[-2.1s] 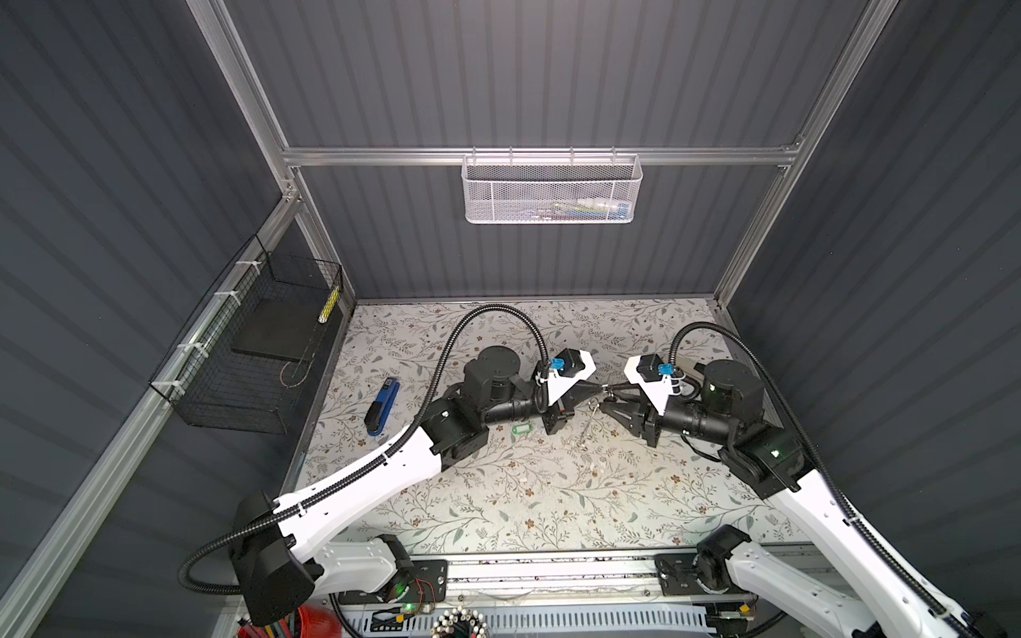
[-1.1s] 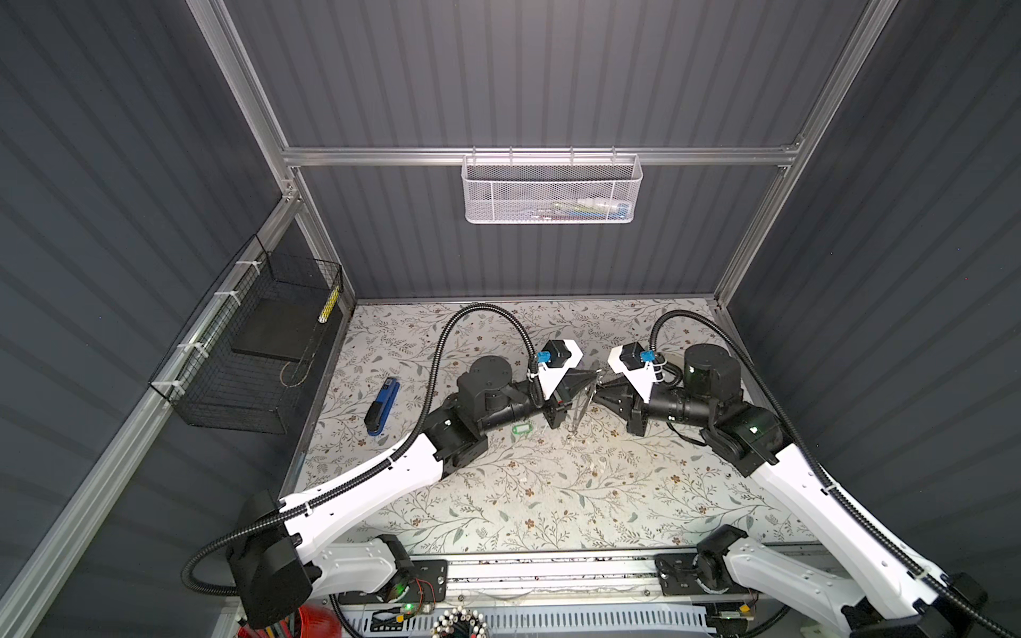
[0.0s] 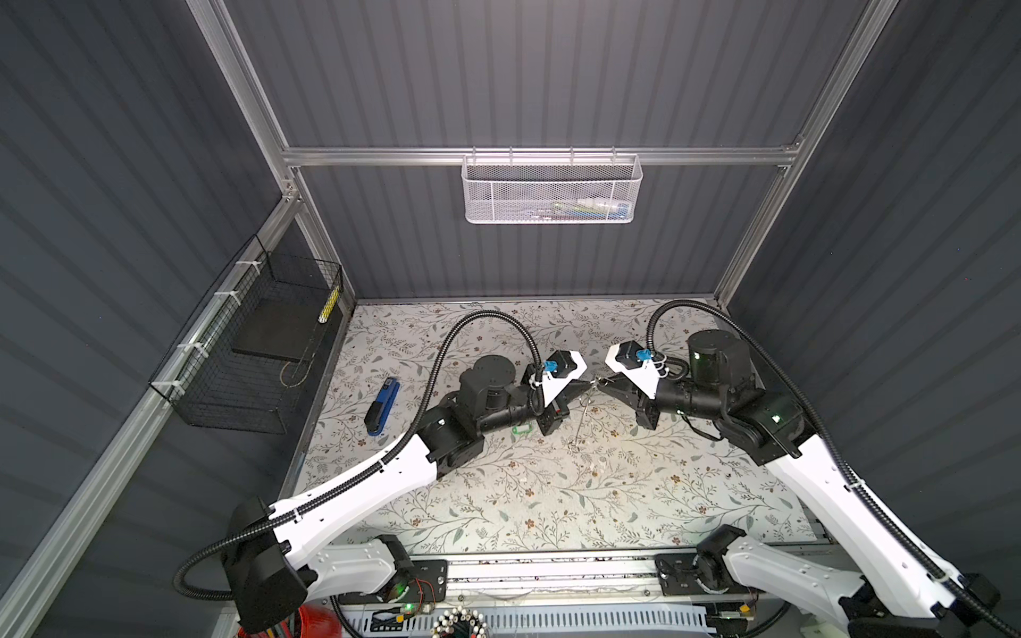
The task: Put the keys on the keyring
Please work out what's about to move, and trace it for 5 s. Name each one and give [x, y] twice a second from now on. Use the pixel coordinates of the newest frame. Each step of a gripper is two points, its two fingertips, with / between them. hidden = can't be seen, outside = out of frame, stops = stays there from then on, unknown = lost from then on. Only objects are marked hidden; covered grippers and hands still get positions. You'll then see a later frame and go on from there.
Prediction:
large flat metal keyring: [584, 412] [587, 414] [589, 414] [578, 400] [541, 365] [546, 390] [562, 403] stops
key with black tag: [585, 400] [584, 408] [584, 436] [580, 433] [556, 379] [580, 406] [598, 423] stops
robot's left gripper: [589, 385]/[589, 385] [587, 389]/[588, 390] [586, 386]/[590, 395] [499, 353]/[524, 367] [463, 350]/[493, 355] [460, 319]/[489, 324] [471, 336]/[498, 342] [467, 350]/[495, 358] [466, 376]/[493, 384] [464, 384]/[490, 393] [464, 384]/[490, 393]
robot's right gripper: [600, 385]/[601, 384] [608, 391]/[608, 390] [607, 390]/[607, 389] [577, 393]/[577, 392] [539, 360]/[539, 359] [566, 395]/[567, 394] [598, 422]/[603, 411] [587, 413]/[596, 398] [555, 414]/[558, 404] [543, 407]/[545, 396] [539, 404]/[542, 393]

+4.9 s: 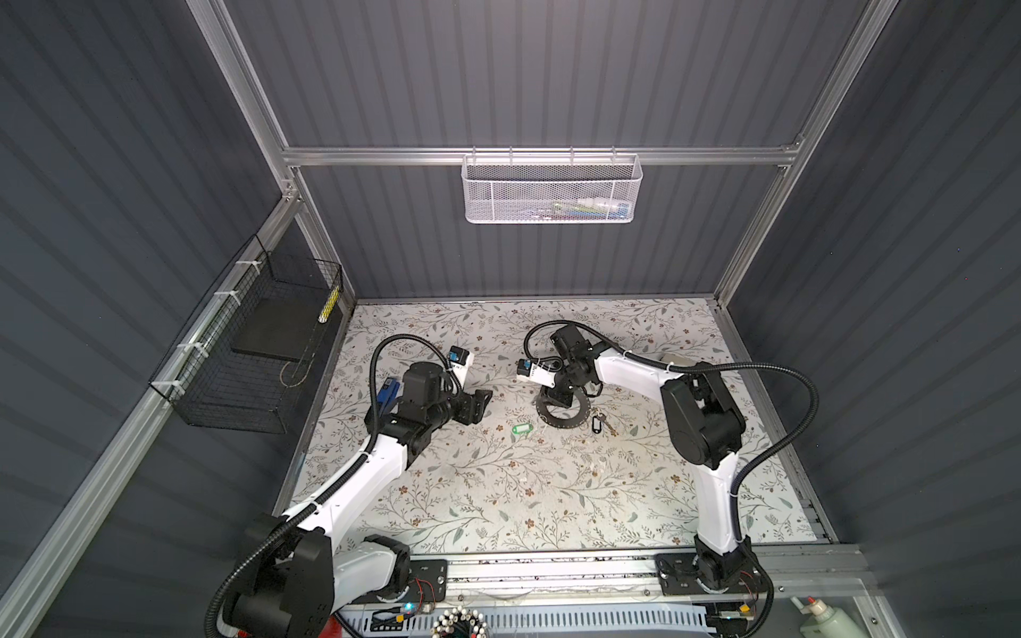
large flat metal keyring: [563, 405] [563, 405] [555, 403] [544, 401] [552, 413] [563, 425] stops
key with black tag: [601, 424] [601, 424] [587, 424] [568, 424] [554, 435] [565, 450] [585, 464] [576, 463] [565, 461] [552, 458] [551, 453]
key with green tag: [522, 429] [522, 429] [522, 429] [522, 429] [515, 451] [513, 464] stops
robot's left gripper: [464, 384]/[490, 393] [465, 386]/[491, 395] [466, 385]/[491, 396] [468, 381]/[491, 393] [495, 380]/[507, 396] [542, 402]/[545, 415] [549, 401]/[553, 413] [556, 406]/[558, 415] [560, 408]/[561, 413] [565, 409]/[565, 410] [565, 398]/[566, 398]
robot's right gripper: [539, 404]/[541, 394] [539, 405]/[540, 395] [538, 403]/[538, 402] [542, 394]/[542, 394] [555, 399]/[555, 399] [562, 401]/[562, 401] [565, 407]/[566, 407] [565, 409]/[565, 409] [565, 411]/[565, 411] [572, 418]/[575, 399] [580, 413]/[584, 398]

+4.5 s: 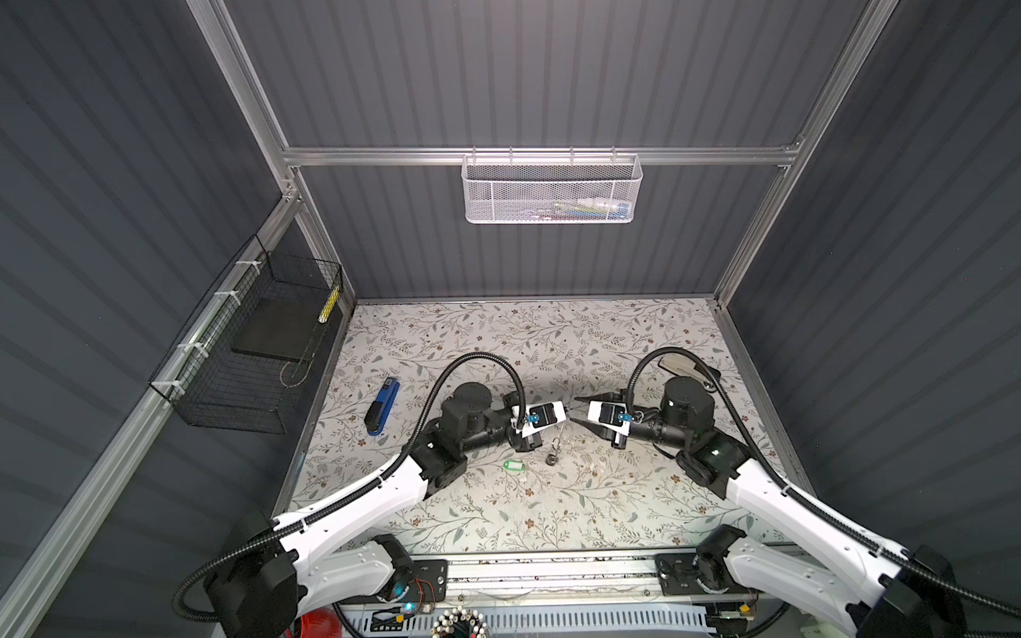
key with black tag: [552, 458] [551, 453] [557, 458] [561, 458] [573, 461] [565, 456] [552, 453] [563, 451] [568, 463] stops
robot's left gripper: [565, 409]/[565, 410] [565, 398]/[566, 398] [569, 401]/[569, 401] [570, 403]/[570, 403] [562, 386]/[569, 407] [563, 396]/[566, 414] [566, 402]/[568, 415] [569, 408]/[569, 411] [569, 401]/[570, 401] stops

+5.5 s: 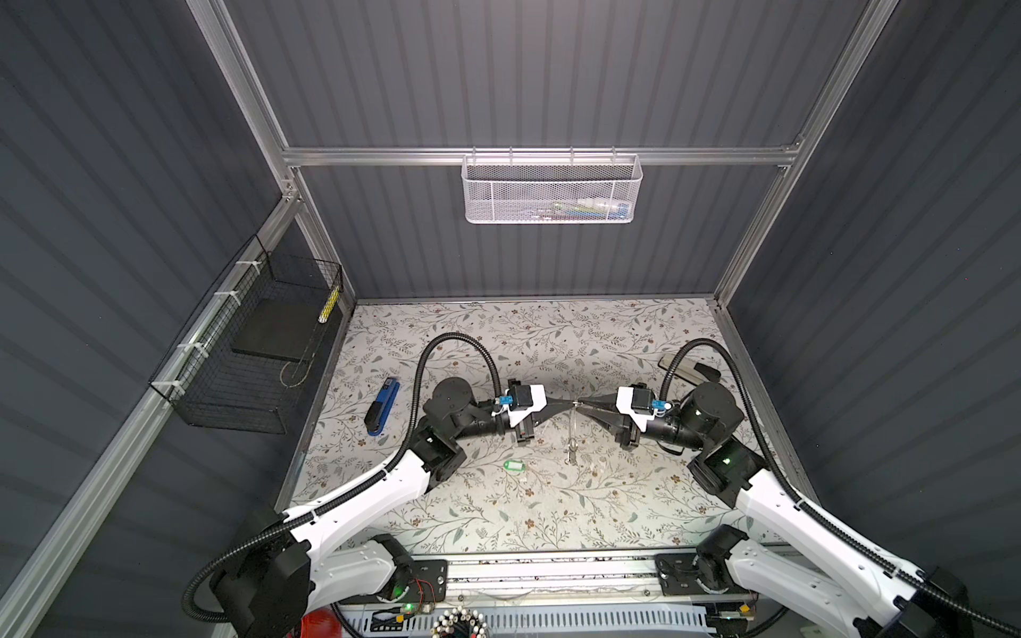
robot's left gripper: [573, 403]/[573, 403] [575, 403]/[575, 404] [560, 389]/[564, 410] [558, 392]/[561, 414] [553, 389]/[558, 410] [539, 391]/[550, 412] [509, 429]/[525, 446] [507, 451]/[526, 454] [516, 464]/[530, 463] [520, 469]/[530, 468] [523, 470]/[527, 469]

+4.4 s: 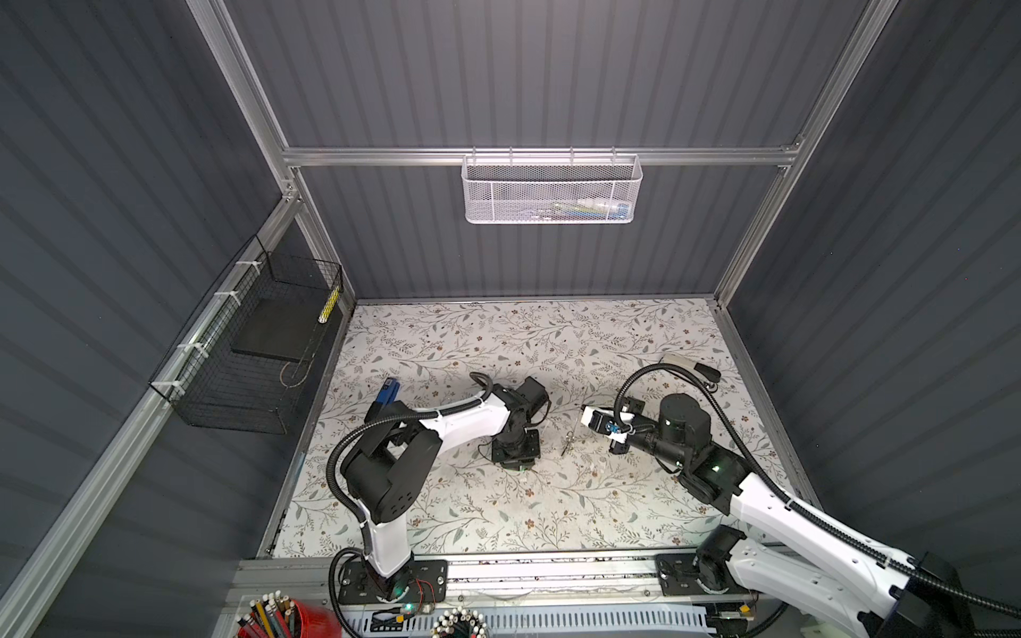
large flat metal keyring: [574, 427] [573, 427] [573, 427] [571, 427] [571, 427] [573, 427] [574, 426] [569, 430] [565, 436] [561, 442] [560, 442]
key with green tag: [514, 466] [514, 466] [514, 466] [514, 466] [514, 464] hidden hidden hidden hidden [560, 419] [558, 426]
robot's left gripper: [520, 468]/[530, 467] [523, 469]/[529, 468] [520, 470]/[527, 469] [519, 468]/[527, 467] [523, 467]/[527, 466] [525, 466]/[526, 466] [534, 414]/[534, 415] [545, 423]/[546, 424] [555, 430]/[555, 431] [559, 425]/[559, 426] [561, 422]/[562, 422]
robot's right gripper: [584, 406]/[584, 406] [584, 406]/[584, 406] [582, 407]/[582, 407] [582, 407]/[582, 407] [582, 407]/[582, 407] [582, 407]/[582, 407] [582, 408]/[582, 408] [576, 413]/[576, 413] stops

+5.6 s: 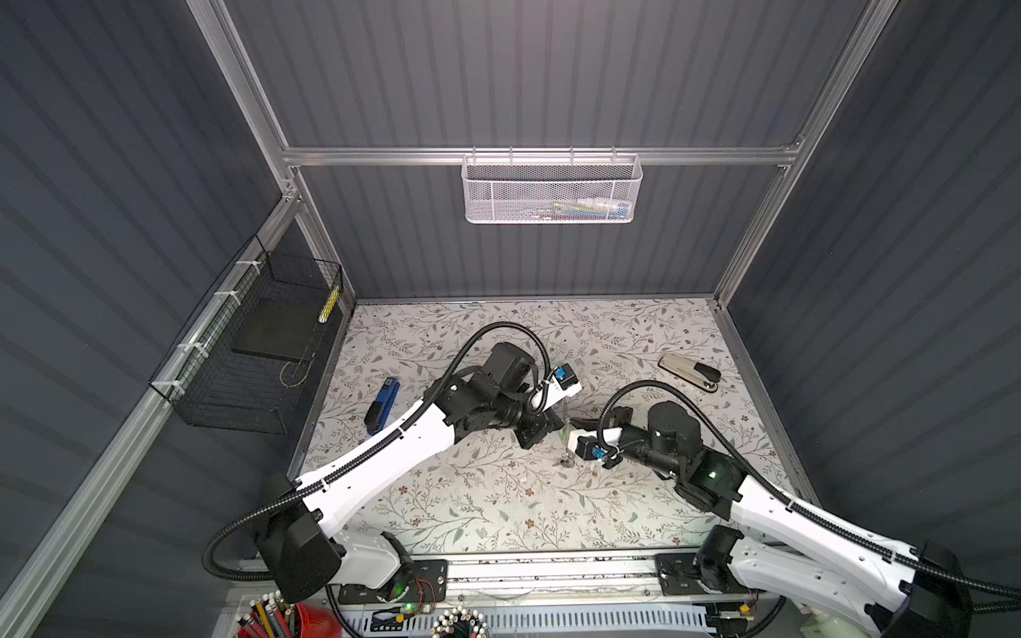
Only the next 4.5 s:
key with black tag: [563, 463] [562, 466] [561, 466] [560, 463] [552, 474] [541, 469] [557, 442] [554, 451] stops
robot's left gripper: [560, 424]/[560, 425] [558, 425]/[558, 425] [547, 420]/[555, 437] [552, 408]/[558, 427] [558, 419]/[560, 425] [558, 413]/[558, 414] [558, 407]/[558, 408] [559, 412]/[559, 413] [559, 411]/[559, 411] [542, 400]/[549, 419]
robot's right gripper: [572, 420]/[572, 420] [572, 424]/[572, 423] [567, 425]/[567, 425] [565, 423]/[565, 422] [564, 423]/[564, 423] [568, 421]/[572, 402] [571, 412]/[575, 401] [568, 407]/[571, 399] stops

